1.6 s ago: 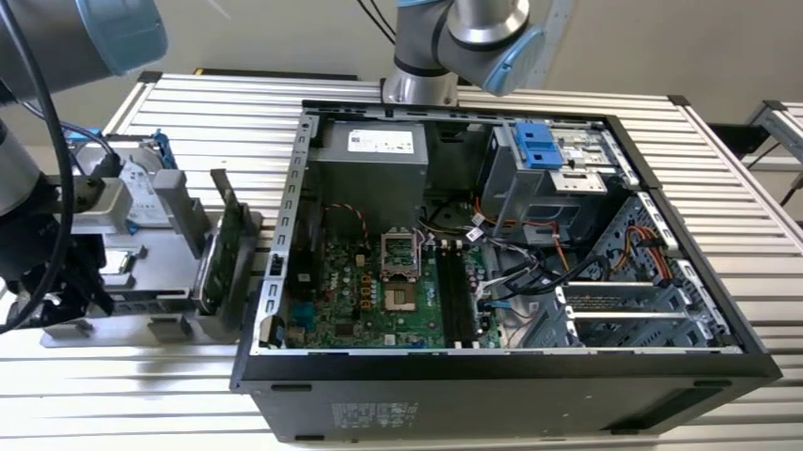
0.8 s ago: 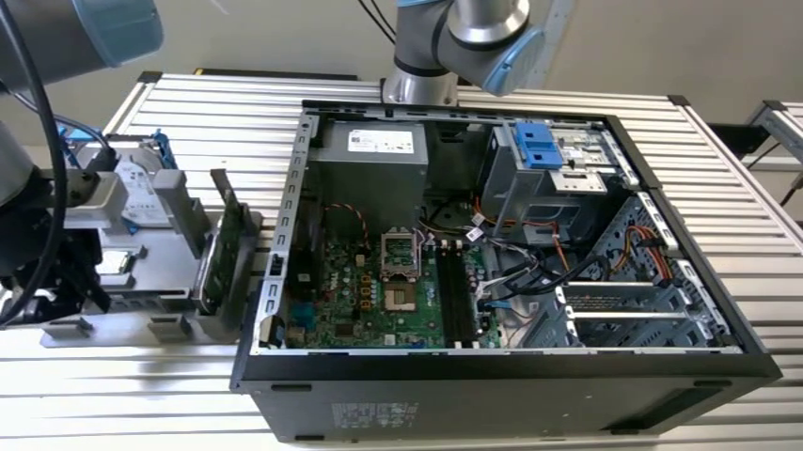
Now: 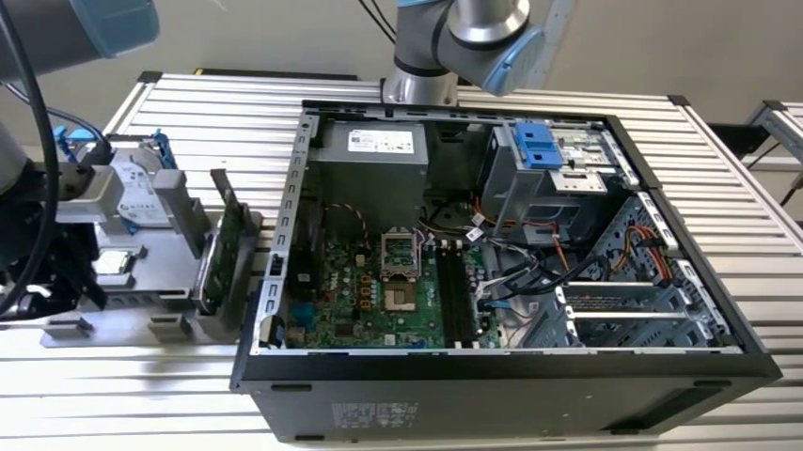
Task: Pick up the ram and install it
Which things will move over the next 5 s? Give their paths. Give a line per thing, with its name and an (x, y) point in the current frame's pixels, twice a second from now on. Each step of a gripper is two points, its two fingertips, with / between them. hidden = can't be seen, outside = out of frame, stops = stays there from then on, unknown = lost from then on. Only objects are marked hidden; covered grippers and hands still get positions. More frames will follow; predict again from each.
RAM stick: (97, 303) (94, 301) (92, 299) (90, 297) (89, 295) (86, 293) (84, 291) (82, 289) (80, 287) (78, 284) (75, 282)
gripper: (94, 306)/(94, 306) (92, 304)/(92, 304) (90, 302)/(90, 302) (88, 300)/(88, 300) (86, 298)/(86, 298) (84, 296)/(84, 296) (82, 295)/(82, 295) (80, 293)/(80, 293) (78, 290)/(78, 290) (75, 288)/(75, 288) (73, 285)/(73, 285)

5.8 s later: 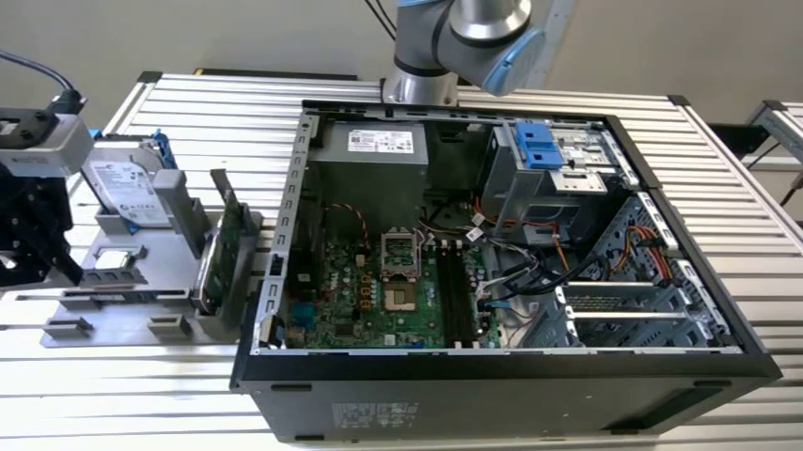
RAM stick: (72, 278) (69, 275) (66, 272) (63, 270) (60, 267) (57, 264) (54, 261) (51, 258) (48, 255) (44, 252) (41, 249)
gripper: (69, 282)/(69, 282) (66, 279)/(66, 279) (64, 276)/(64, 276) (61, 274)/(61, 274) (58, 271)/(58, 271) (56, 268)/(56, 268) (53, 265)/(53, 265) (50, 262)/(50, 262) (47, 259)/(47, 259) (45, 257)/(45, 257) (42, 254)/(42, 254)

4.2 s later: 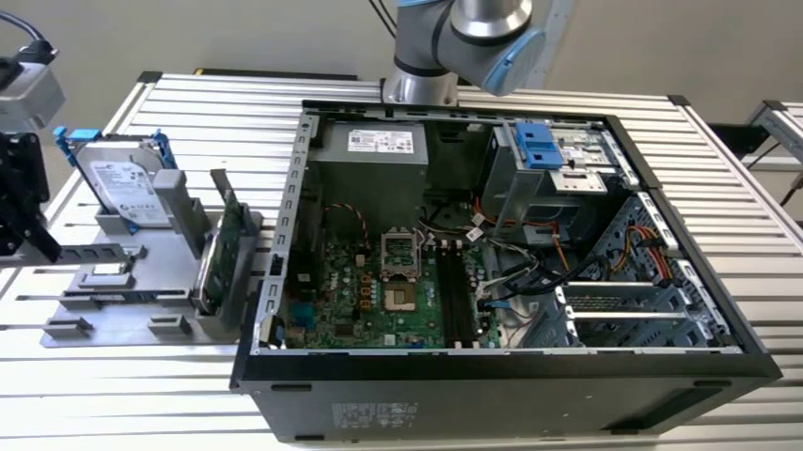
RAM stick: (46, 254) (43, 251) (39, 248) (36, 245) (31, 242) (27, 238) (23, 235) (20, 232) (17, 229) stops
gripper: (46, 258)/(46, 258) (43, 256)/(43, 256) (41, 253)/(41, 253) (37, 249)/(37, 249) (33, 245)/(33, 245) (29, 241)/(29, 241) (26, 238)/(26, 238) (23, 235)/(23, 235) (20, 232)/(20, 232) (17, 230)/(17, 230) (15, 228)/(15, 228)

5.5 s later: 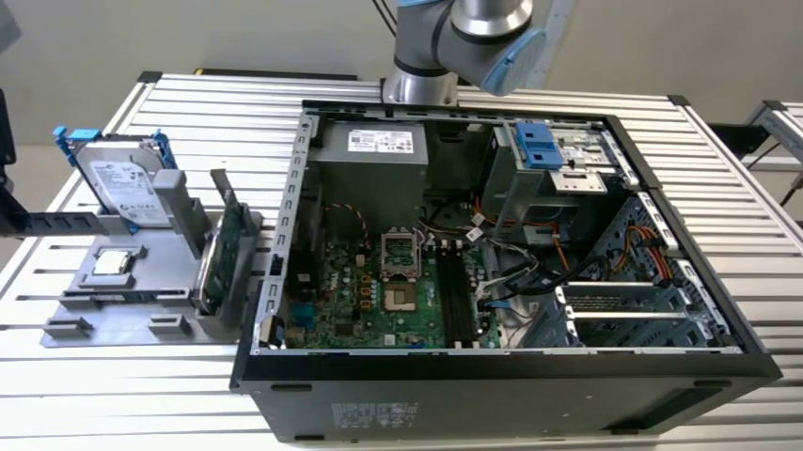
RAM stick: (11, 224) (9, 222) (6, 219) (3, 216) (2, 214) (2, 213) (2, 212) (4, 210) (11, 210) (20, 210) (29, 210)
gripper: (14, 227)/(14, 227) (12, 225)/(12, 225) (10, 224)/(10, 224) (7, 220)/(7, 220) (2, 215)/(2, 215) (0, 213)/(0, 213) (1, 213)/(1, 213) (7, 213)/(7, 213) (14, 213)/(14, 213) (22, 214)/(22, 214) (32, 214)/(32, 214)

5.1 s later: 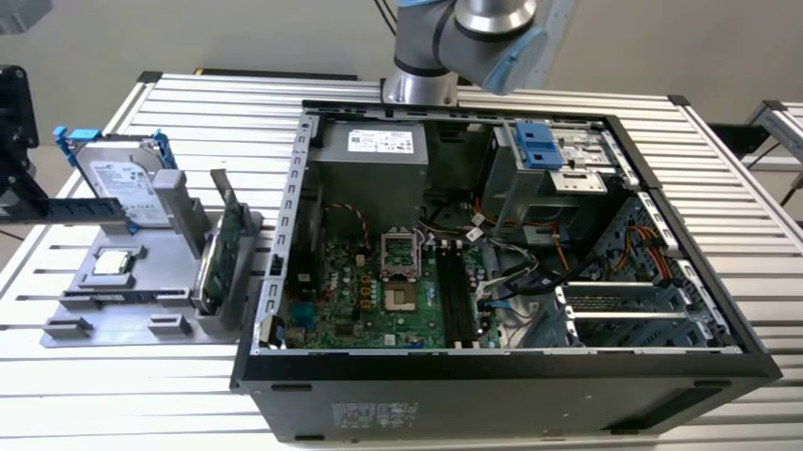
RAM stick: (31, 210) (43, 211) (56, 212) (69, 212) (80, 212) (93, 212) (105, 212) (118, 212) (131, 213) (146, 213) (163, 213)
gripper: (34, 214)/(34, 214) (45, 214)/(45, 214) (57, 214)/(57, 214) (69, 214)/(69, 214) (82, 214)/(82, 214) (95, 214)/(95, 214) (109, 214)/(109, 214) (123, 214)/(123, 214) (137, 214)/(137, 214) (151, 215)/(151, 215) (164, 215)/(164, 215)

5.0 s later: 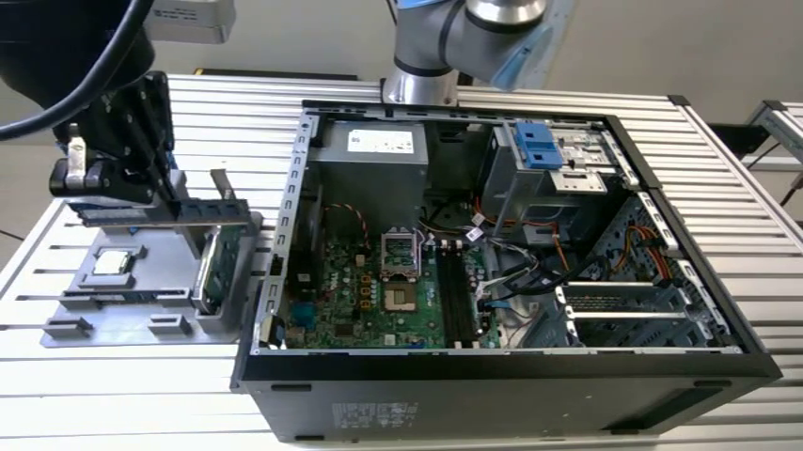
RAM stick: (163, 213) (177, 213) (191, 213) (205, 213) (215, 214) (226, 214) (240, 214) (256, 214) (272, 214) (289, 214) (299, 214)
gripper: (164, 215)/(164, 215) (180, 215)/(180, 215) (197, 215)/(197, 215) (207, 215)/(207, 215) (219, 215)/(219, 215) (230, 215)/(230, 215) (243, 216)/(243, 216) (259, 216)/(259, 216) (275, 216)/(275, 216) (291, 216)/(291, 216) (307, 216)/(307, 216)

